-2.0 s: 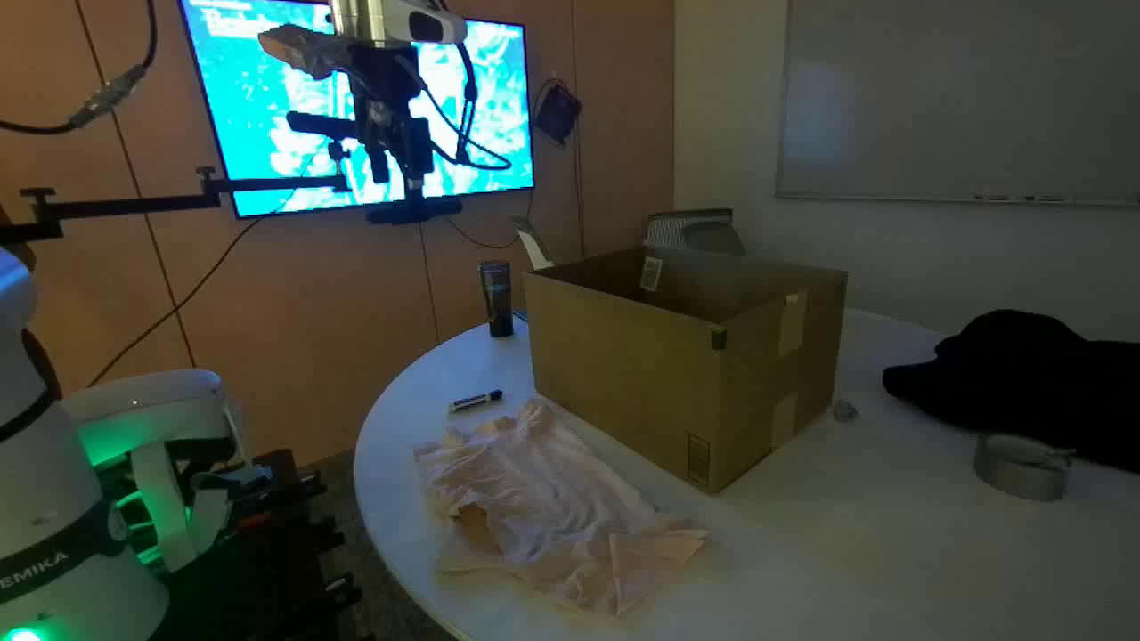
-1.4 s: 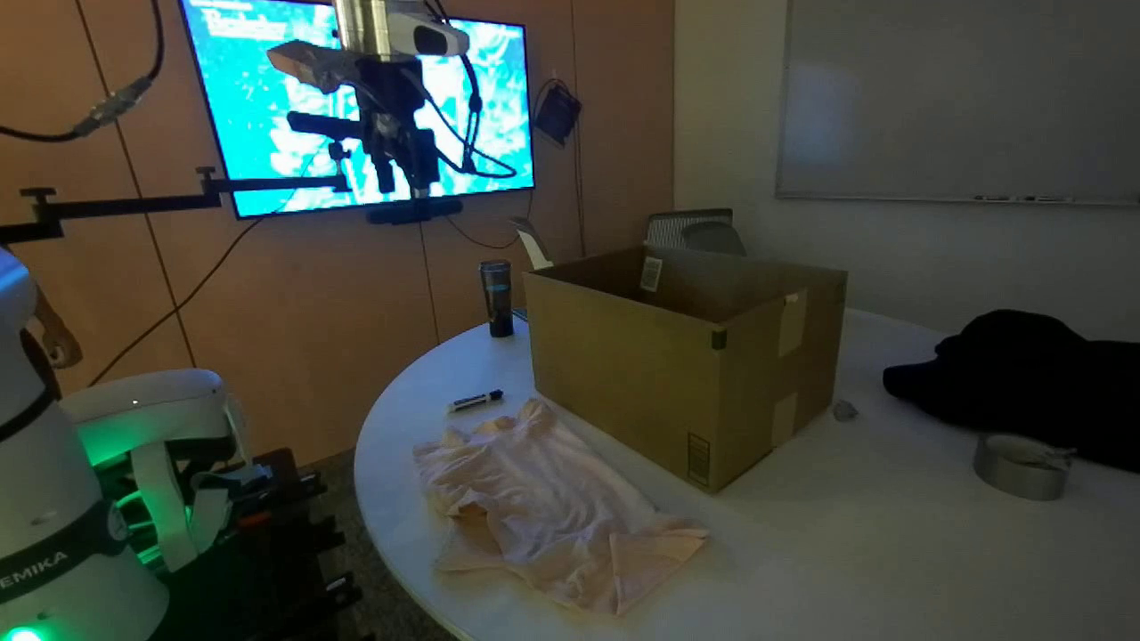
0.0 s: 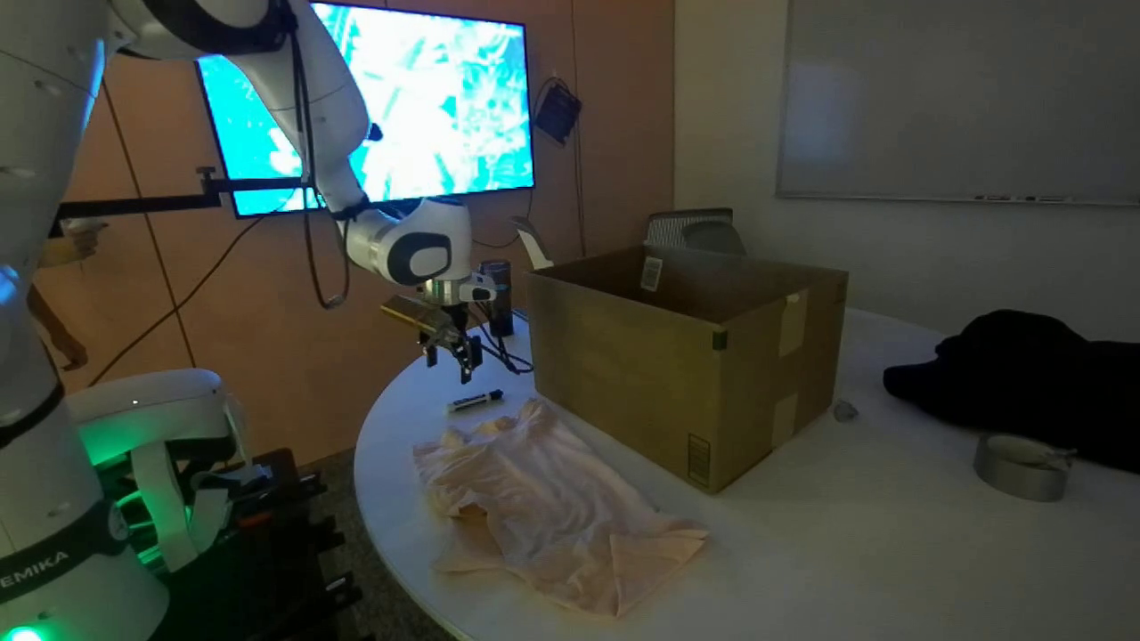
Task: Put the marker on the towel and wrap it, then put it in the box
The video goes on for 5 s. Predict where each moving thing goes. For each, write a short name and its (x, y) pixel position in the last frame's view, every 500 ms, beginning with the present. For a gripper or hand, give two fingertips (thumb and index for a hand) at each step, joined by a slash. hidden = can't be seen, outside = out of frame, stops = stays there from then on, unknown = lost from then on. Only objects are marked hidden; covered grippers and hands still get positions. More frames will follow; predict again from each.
black and white marker: (476, 401) (476, 401) (476, 401) (467, 396) (459, 391) (476, 414) (497, 442) (519, 470) stops
human hand on the right: (93, 223)/(107, 226) (83, 232)/(92, 234) (69, 244)/(77, 247) outside outside outside outside outside outside outside outside
gripper: (466, 381)/(434, 367) (482, 395)/(454, 380) (479, 406)/(454, 394) (474, 407)/(464, 402) (461, 399)/(454, 396) (475, 393)/(469, 389) (514, 443)/(509, 437) (524, 479)/(520, 472) (536, 474)/(522, 454) (514, 430)/(493, 410) (488, 431)/(466, 412)

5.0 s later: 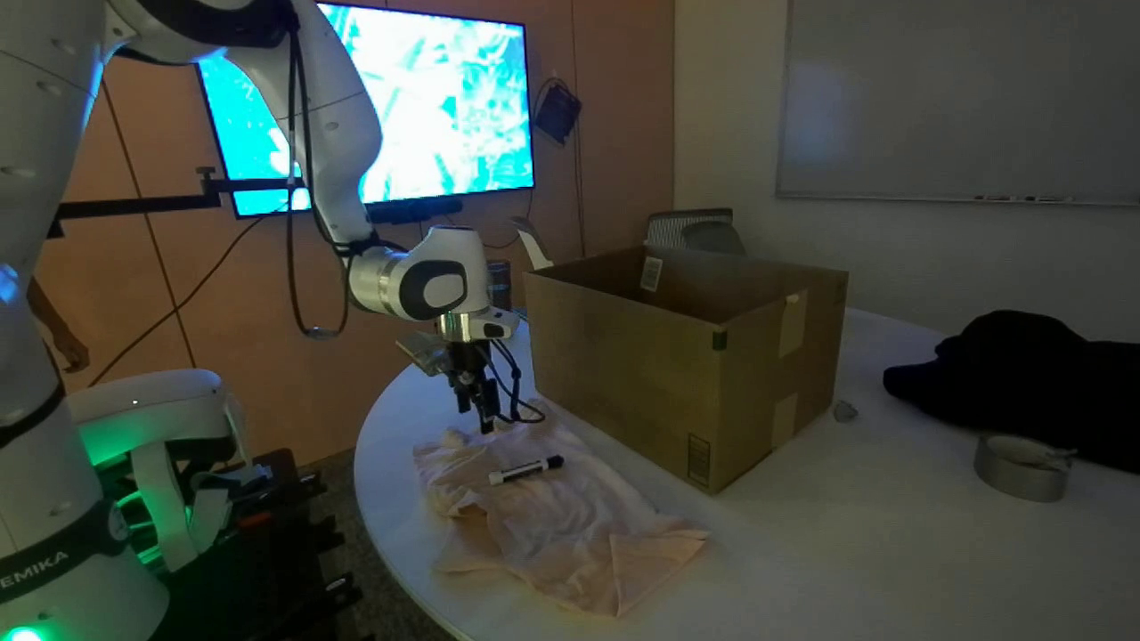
human hand on the left: (73, 363)/(66, 372) (74, 363)/(67, 372) (75, 363)/(68, 372) (75, 364)/(68, 373) (73, 365)/(66, 373) (71, 365)/(64, 373) (62, 364)/(56, 372) (48, 364)/(45, 371) (34, 363)/(31, 370) stops
gripper: (488, 431)/(466, 412) (489, 453)/(468, 433) (492, 450)/(480, 438) (493, 434)/(492, 433) (511, 420)/(509, 419) (521, 468)/(520, 465) (528, 483)/(523, 458) (562, 493)/(552, 453) (596, 533)/(577, 487) (622, 610)/(597, 552) (634, 638)/(612, 585)

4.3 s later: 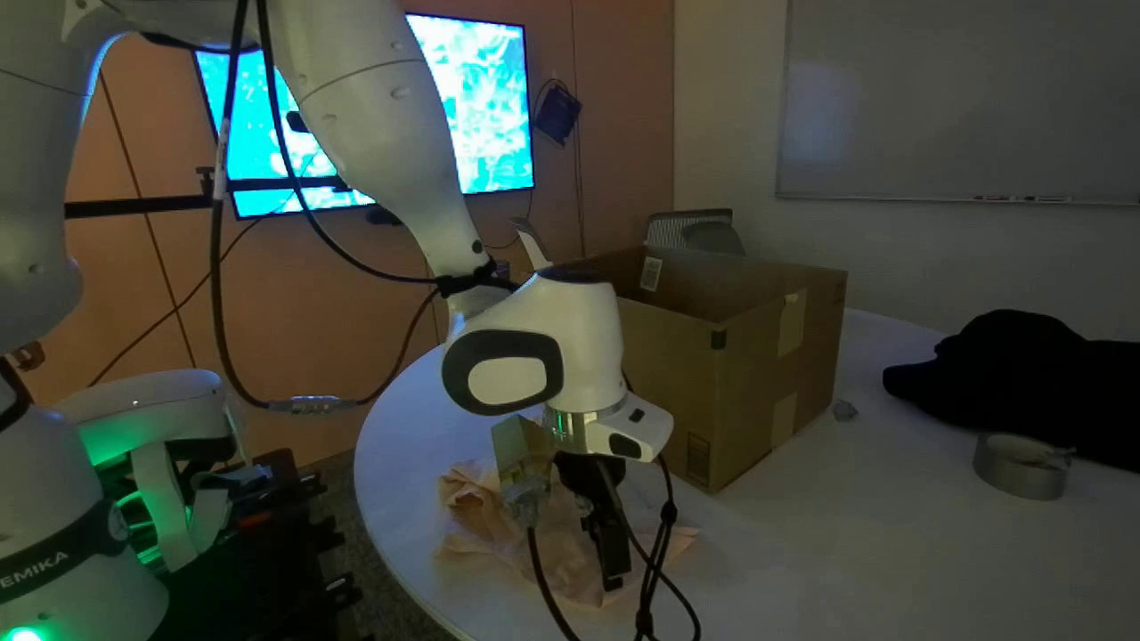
peach cloth towel: (558, 525) (558, 525) (558, 524) (552, 520) (534, 500) (522, 485) (522, 495) stops
human hand on the left: (25, 363)/(21, 370) (27, 365)/(24, 372) (29, 367)/(27, 374) (34, 367)/(32, 375) (43, 364)/(39, 373) (47, 363)/(44, 372) stops
gripper: (613, 583)/(590, 530) (636, 637)/(610, 575) (619, 609)/(607, 583) (587, 535)/(587, 535) (545, 450)/(545, 450) (489, 403)/(483, 399) (482, 417)/(455, 403) (503, 431)/(467, 411) (531, 484)/(497, 461) (545, 515)/(514, 489) (534, 499)/(517, 484)

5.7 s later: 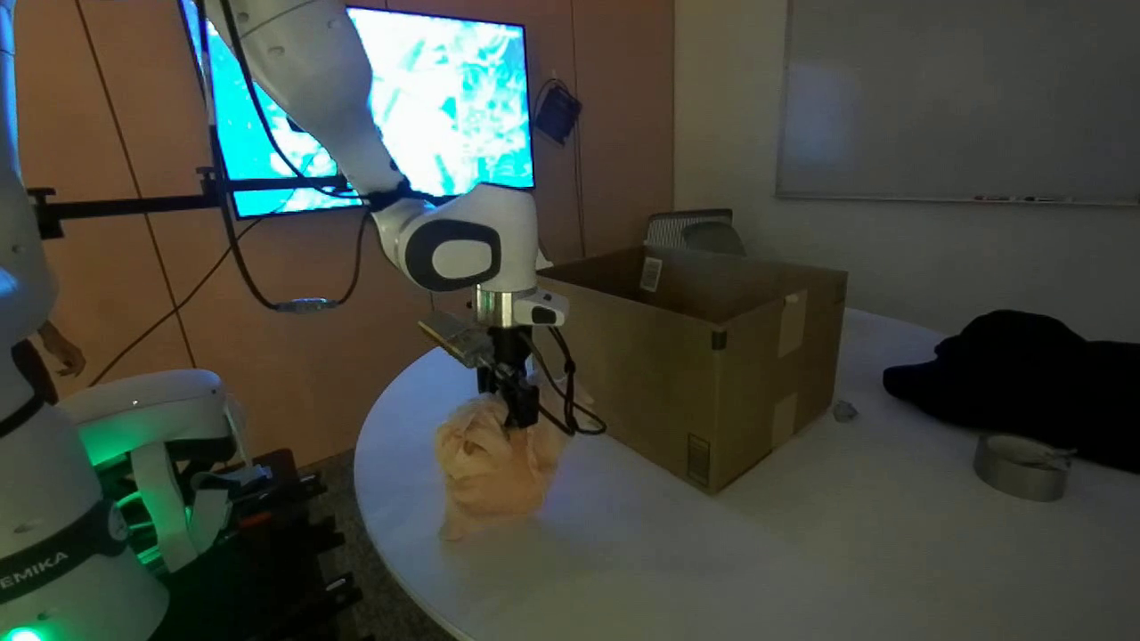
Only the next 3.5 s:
peach cloth towel: (499, 463) (539, 381) (579, 299) (615, 243) (634, 285) hidden hidden hidden
human hand on the left: (66, 365)/(59, 374) (73, 361)/(66, 370) (80, 357)/(74, 366) (86, 355)/(80, 364) (89, 356)/(82, 365) (88, 360)/(84, 369) (86, 371)/(93, 381) (89, 372)/(96, 383)
gripper: (511, 434)/(504, 428) (527, 325)/(520, 322) (582, 231)/(575, 230) (616, 237)/(610, 235) (631, 284)/(618, 279) (637, 275)/(611, 268) (596, 246)/(566, 239) (513, 238)/(484, 225)

